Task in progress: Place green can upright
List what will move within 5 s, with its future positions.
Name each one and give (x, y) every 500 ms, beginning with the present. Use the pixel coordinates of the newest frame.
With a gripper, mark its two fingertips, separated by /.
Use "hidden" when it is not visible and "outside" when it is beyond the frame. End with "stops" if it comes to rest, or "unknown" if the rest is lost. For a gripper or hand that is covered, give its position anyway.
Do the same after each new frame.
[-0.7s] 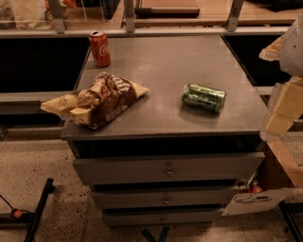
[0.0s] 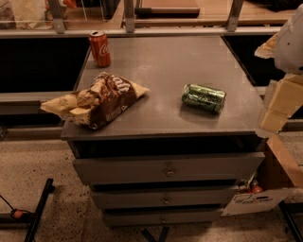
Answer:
green can: (204, 98) (204, 98) (204, 98) (204, 98) (204, 98) (204, 98) (205, 98) (208, 93) (217, 81) (221, 72) (216, 72)
robot gripper: (262, 134)/(257, 53) (240, 119)/(239, 52) (217, 105)/(221, 50) (202, 107)/(209, 62) (193, 111)/(201, 71) (191, 114)/(199, 77) (191, 110)/(198, 83) (194, 103)/(200, 82) (202, 88)/(208, 67) (206, 77)/(212, 56) (204, 75)/(210, 53)

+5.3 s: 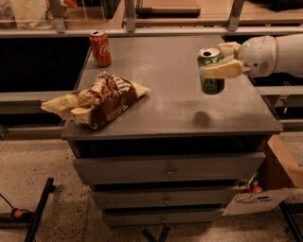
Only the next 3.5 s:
green can: (211, 70) (209, 73) (206, 78) (206, 83) (206, 86) stops
robot gripper: (202, 72)/(208, 51) (200, 74)/(208, 55) (199, 79)/(206, 61) (198, 84)/(206, 66) (198, 86)/(205, 69) (206, 98)/(208, 62) (209, 102)/(212, 57) (209, 102)/(214, 54)

